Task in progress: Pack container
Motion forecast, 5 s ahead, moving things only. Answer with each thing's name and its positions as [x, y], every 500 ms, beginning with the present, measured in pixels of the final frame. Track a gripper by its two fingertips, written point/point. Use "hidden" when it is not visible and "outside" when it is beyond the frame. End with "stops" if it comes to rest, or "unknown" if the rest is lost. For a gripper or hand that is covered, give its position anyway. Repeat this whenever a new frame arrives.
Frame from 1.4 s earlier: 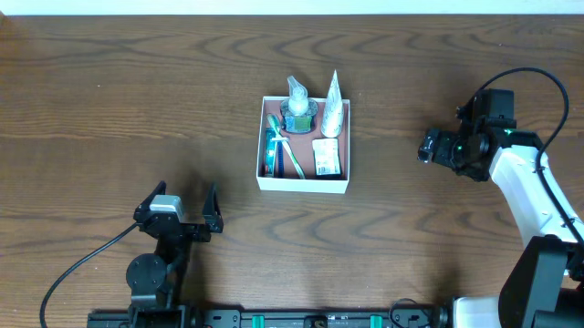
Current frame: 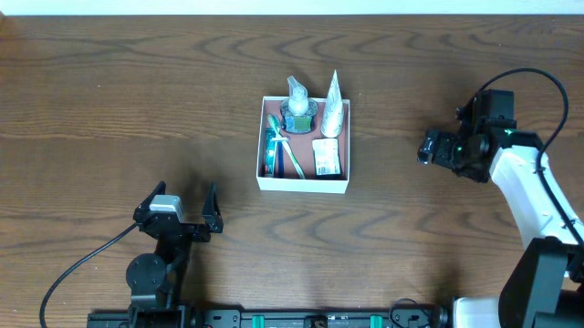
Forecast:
robot's right gripper: [421, 150]/[460, 165] [447, 131]/[495, 143] [439, 137]/[497, 127] [421, 171]/[475, 156] [416, 181]/[468, 166] [422, 180]/[473, 172] [419, 186]/[469, 180] stops

